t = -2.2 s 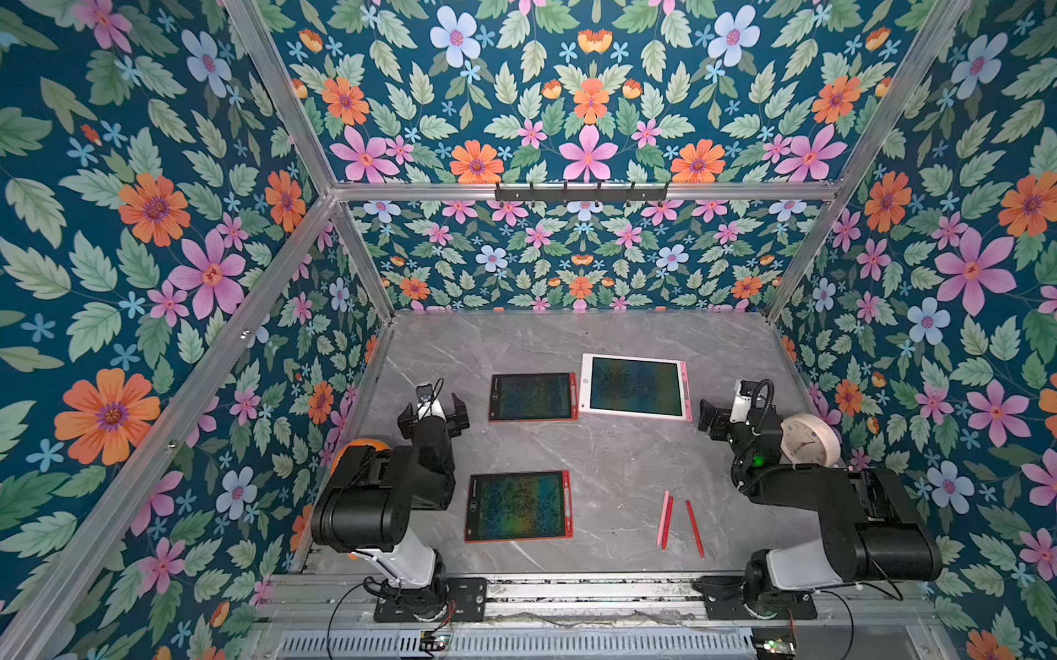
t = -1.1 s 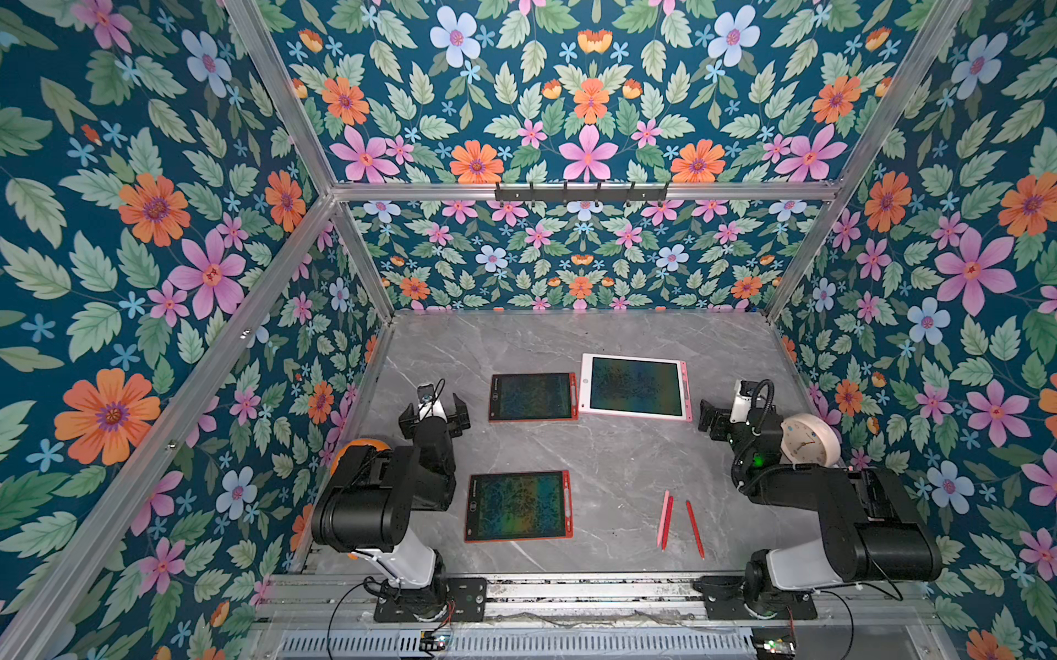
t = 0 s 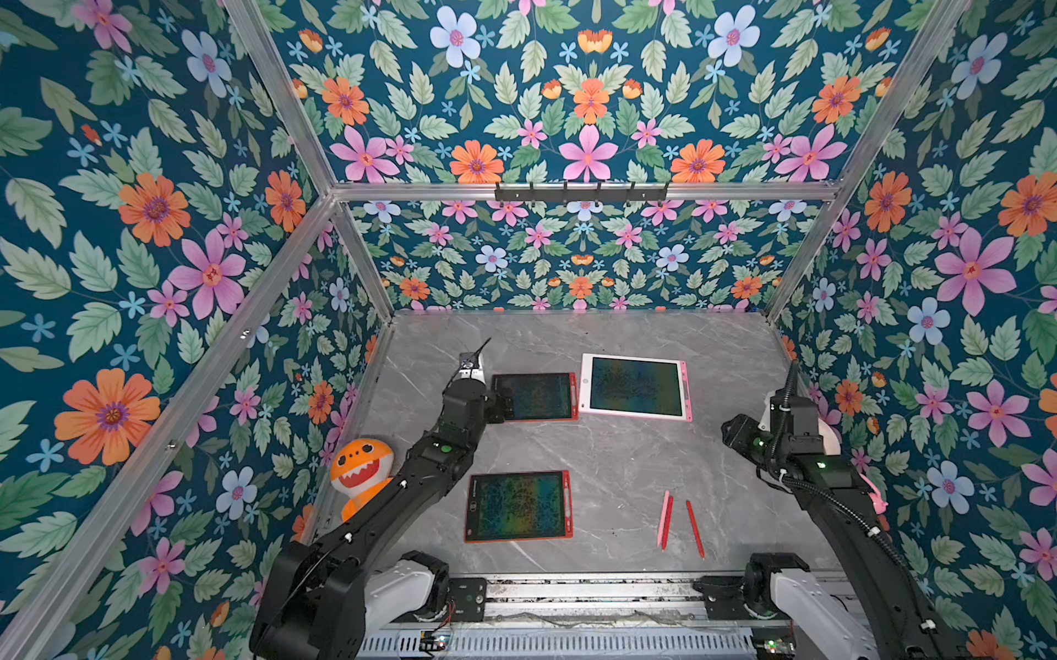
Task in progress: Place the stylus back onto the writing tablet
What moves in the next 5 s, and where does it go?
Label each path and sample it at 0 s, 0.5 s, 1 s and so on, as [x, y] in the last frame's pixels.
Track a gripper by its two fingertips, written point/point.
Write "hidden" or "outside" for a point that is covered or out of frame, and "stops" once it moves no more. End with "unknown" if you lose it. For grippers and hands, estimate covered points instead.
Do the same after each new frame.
red stylus: [694, 526] [694, 526] [694, 526] [698, 528] [700, 528] [698, 521] [695, 488] [692, 455] [694, 434] stops
left gripper: [484, 391]/[507, 391] [520, 426]/[535, 423] [528, 429]/[542, 424] [531, 430]/[545, 425] [535, 431]/[549, 426] [541, 428]/[555, 423] [553, 417]/[566, 412] [565, 406]/[577, 401] [567, 403]/[578, 398] [542, 419]/[556, 415] [523, 431]/[538, 428]
right gripper: [722, 427]/[732, 442] [697, 485]/[724, 501] [690, 507]/[718, 523] [692, 516]/[713, 525] [693, 520]/[708, 526] [695, 515]/[705, 518] [695, 480]/[703, 485] [694, 446]/[701, 452] [693, 422]/[704, 432] [700, 409]/[713, 419] [705, 416]/[716, 423]

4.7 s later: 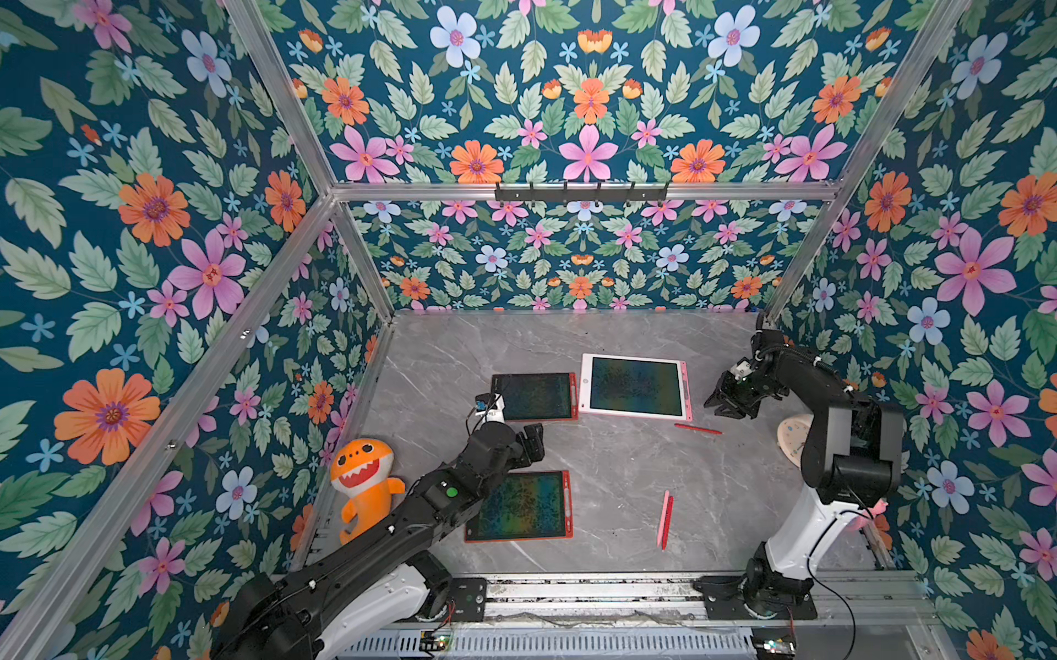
red stylus: [699, 429] [697, 430] [690, 439] [689, 442] [690, 442] [692, 442] [691, 442] [689, 444] [677, 448] [644, 462] [604, 473]
left gripper: [527, 429]/[542, 426] [520, 433]/[535, 430] [519, 435]/[533, 431] [519, 436]/[533, 431] [517, 437]/[531, 432] [516, 439]/[529, 434] [501, 449]/[513, 446] [493, 463]/[506, 462] [487, 475]/[499, 475] [484, 481]/[496, 481] [479, 488]/[490, 488]
right gripper: [705, 404]/[717, 414] [705, 424]/[715, 429] [695, 447]/[705, 453] [695, 444]/[706, 451] [692, 442]/[704, 447] [688, 441]/[699, 444] [686, 441]/[696, 443] [684, 442]/[694, 444] [674, 448]/[683, 450] [642, 463]/[651, 466] [599, 474]/[609, 476]

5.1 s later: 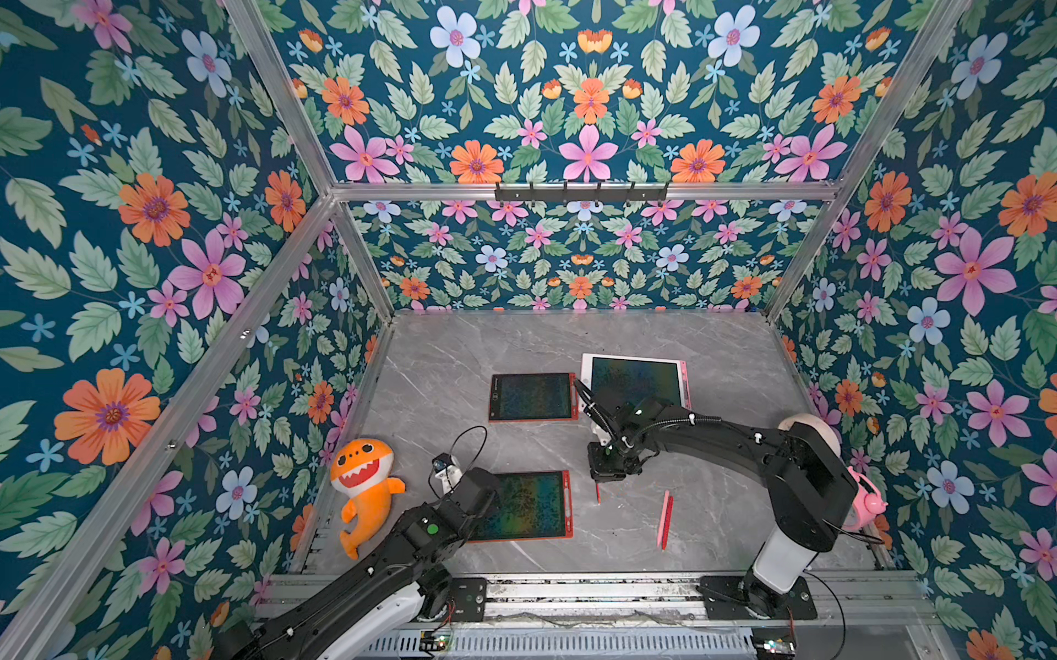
red stylus: [596, 475] [576, 490] [571, 497] [568, 502] [567, 503] [566, 503] [566, 503] [566, 503] [563, 502] [561, 501] [555, 500]
right gripper: [591, 475]/[601, 477] [571, 490]/[581, 492] [566, 495]/[576, 497] [563, 498]/[573, 500] [563, 497]/[572, 499] [563, 497]/[571, 498] stops

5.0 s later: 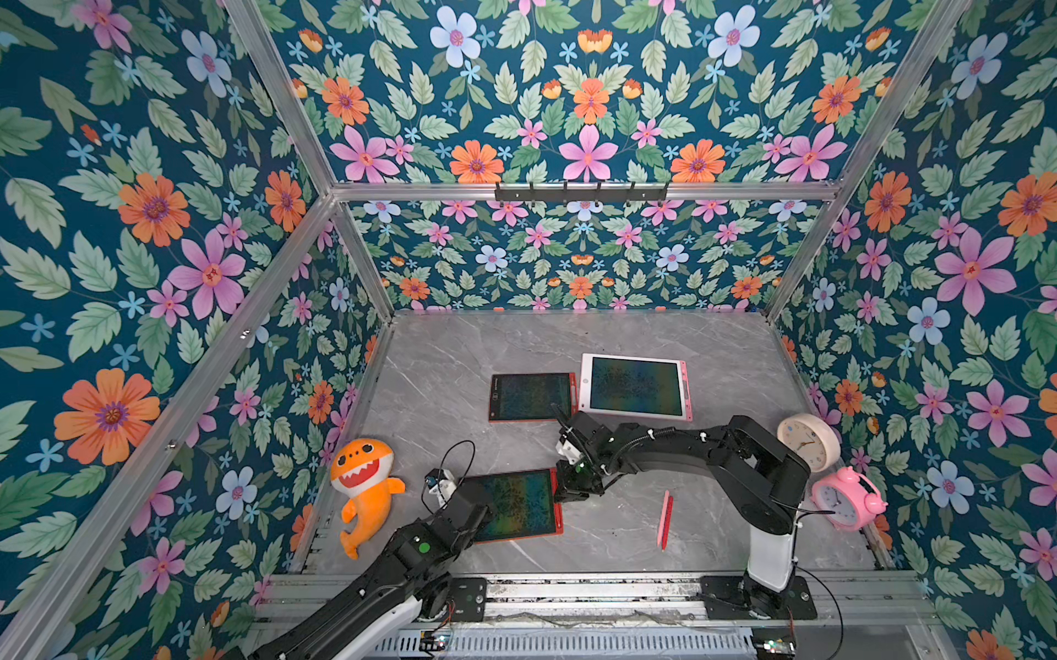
red stylus: [555, 500] [593, 493] [624, 498] stops
red stylus: [667, 523] [667, 523] [667, 523] [667, 523] [667, 523] [667, 523] [673, 526] [678, 522] [662, 458] [629, 395] [605, 374]
red writing tablet: [509, 505] [547, 493] [576, 492] stops
left gripper: [469, 500]/[481, 500] [486, 488]/[497, 488] [509, 447]/[520, 454] [508, 447]/[519, 454] [507, 447]/[519, 454] [507, 447]/[519, 454] [507, 447]/[519, 454] [500, 441]/[513, 447] [488, 413]/[501, 419] [486, 387]/[498, 390] [488, 390]/[500, 392]
right gripper: [555, 497]/[563, 498] [588, 490]/[596, 492] [633, 477]/[644, 483] [648, 492]/[664, 500] [664, 507]/[683, 516] [662, 512]/[680, 520] [666, 516]/[679, 518] [673, 512]/[683, 514] [658, 452]/[667, 455] [626, 389]/[634, 392] [601, 367]/[609, 369]

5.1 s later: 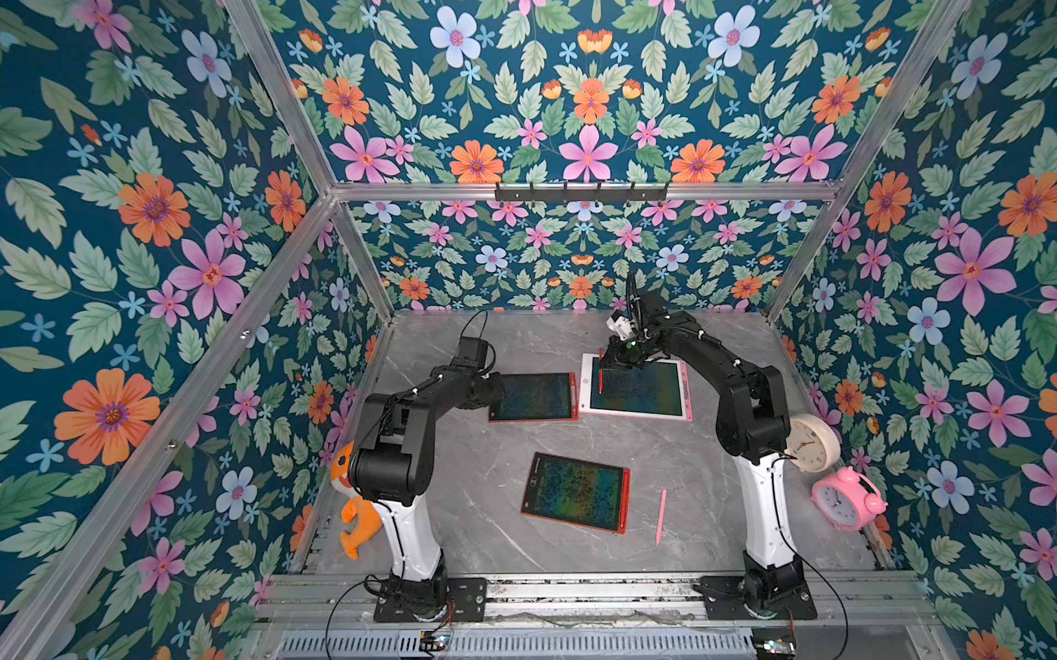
red stylus: [601, 371] [585, 381] [577, 384] [574, 387] stops
right gripper: [596, 365]/[604, 366] [581, 375]/[590, 378] [574, 378]/[582, 381] [571, 382]/[580, 385] [571, 386]/[579, 388] [570, 387]/[578, 390] [570, 389]/[578, 391] [569, 385]/[578, 388] [568, 383]/[576, 386] [569, 389]/[578, 393] [570, 393]/[578, 394]

